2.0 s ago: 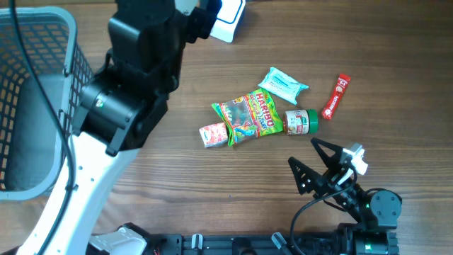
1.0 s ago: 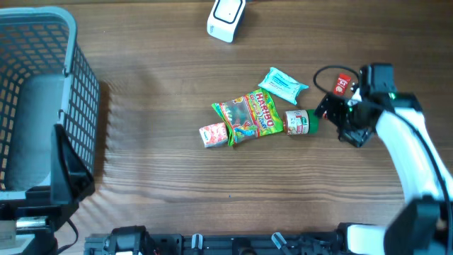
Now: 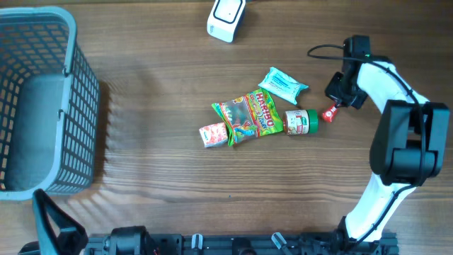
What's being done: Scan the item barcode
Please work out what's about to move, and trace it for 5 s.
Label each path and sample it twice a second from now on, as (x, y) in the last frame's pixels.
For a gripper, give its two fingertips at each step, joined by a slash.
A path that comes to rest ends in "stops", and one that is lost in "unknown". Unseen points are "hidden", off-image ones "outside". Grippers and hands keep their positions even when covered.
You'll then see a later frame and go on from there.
red stick sachet: (339, 101) (402, 117) (452, 129) hidden (452, 129) stops
jar with green lid: (301, 122) (301, 122) (301, 122) (301, 122) (301, 122) (301, 122) (302, 122) (299, 119) (276, 107) (232, 91) (204, 86)
robot's left gripper: outside/(38, 183) (4, 181)/(79, 170) (57, 155)/(117, 154) (113, 130)/(154, 133) (122, 140)/(159, 140) (124, 143)/(160, 143) (133, 169)/(167, 167) stops
robot's right gripper: (341, 100)/(342, 100) outside outside (347, 64)/(379, 84) (294, 114)/(327, 120) (285, 111)/(319, 114) (287, 129)/(320, 129) (287, 122)/(314, 123) (262, 115)/(288, 121) (235, 95)/(235, 90) (213, 102)/(200, 76)

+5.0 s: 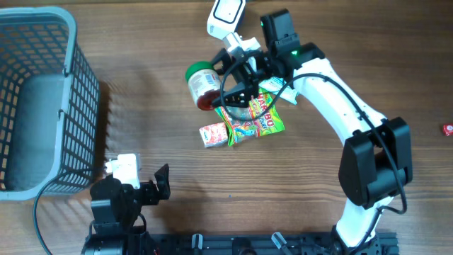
jar with green lid: (204, 86) (190, 67) (196, 63) (184, 47) (212, 28) (215, 11) (211, 9) (206, 22) (201, 38) (351, 68) (440, 97)
robot's right gripper: (213, 102)/(200, 76) (200, 88)/(183, 54) (194, 77)/(202, 56) (183, 49)/(192, 49) (212, 18)/(211, 39) outside/(215, 22) outside/(206, 21) outside/(207, 14) (193, 15)/(202, 36) (333, 63)/(356, 79) (446, 95)/outside

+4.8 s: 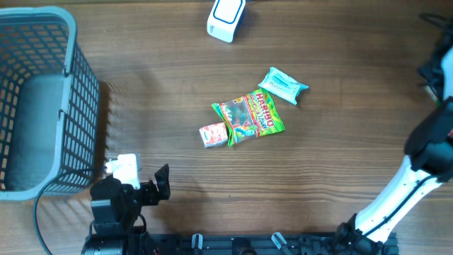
jar with green lid: (437, 91) (443, 106) stops
teal wipes packet: (283, 85) (283, 85) (283, 85) (287, 83) (290, 81) (277, 77) (239, 69) (201, 62) (178, 57) hidden hidden
robot's right gripper: (435, 79)/outside (428, 68)/(445, 99) (267, 80)/(299, 84) (276, 97)/(304, 82) (277, 92)/(295, 78) (286, 95)/(287, 94) (215, 93)/(216, 93) (189, 69)/(189, 69) (200, 44)/(201, 43) outside (219, 7)/(220, 7)

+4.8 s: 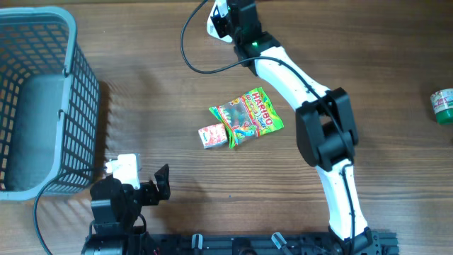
teal wipes packet: hidden hidden (318, 65) (411, 100) (417, 103) stops
green Haribo candy bag: (247, 117) (247, 117) (247, 117) (247, 117) (248, 119) (250, 121) (239, 114) (200, 89) (221, 79) (241, 69) (241, 68)
robot's right gripper: (220, 1)/(221, 1) (223, 24)/(224, 23) (336, 66)/(337, 66) (345, 76)/(376, 86) (252, 100)/(281, 114) (244, 119)/(262, 134) (232, 110)/(233, 110) (201, 90)/(201, 90) (230, 69)/(230, 69) (224, 52)/(256, 63) (227, 51)/(241, 80)

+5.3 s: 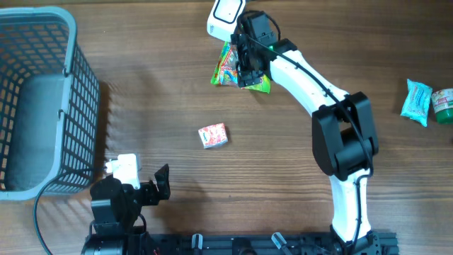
green Haribo candy bag: (241, 68) (246, 78) (223, 67) (223, 30) (235, 4) (245, 6) (304, 25) (425, 75) (431, 74) stops
robot's right gripper: (234, 44)/(239, 76) (241, 82)/(241, 83) (200, 83)/(200, 83) (227, 27)/(228, 27) outside outside (299, 7)/(299, 7) (407, 66)/(440, 79) (230, 126)/(254, 123) (203, 139)/(229, 132) (212, 134)/(226, 133)

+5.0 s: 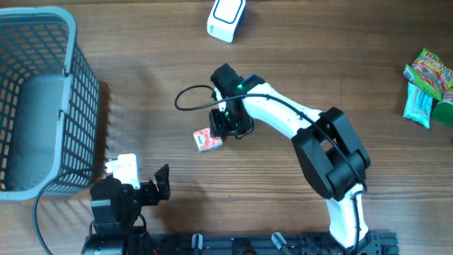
small pink tissue pack: (208, 139) (211, 109) (214, 79) (191, 28) (192, 7) (215, 10) (284, 47) (352, 84) (394, 106) stops
robot's right gripper: (212, 134)/(226, 133) (217, 136)/(218, 136) (225, 79)/(225, 79) (207, 40)/(208, 39) (207, 1)/(207, 1) (203, 12)/(203, 13) (248, 18)/(247, 19) (435, 92)/(435, 93) (431, 41)/outside outside (419, 159)/outside

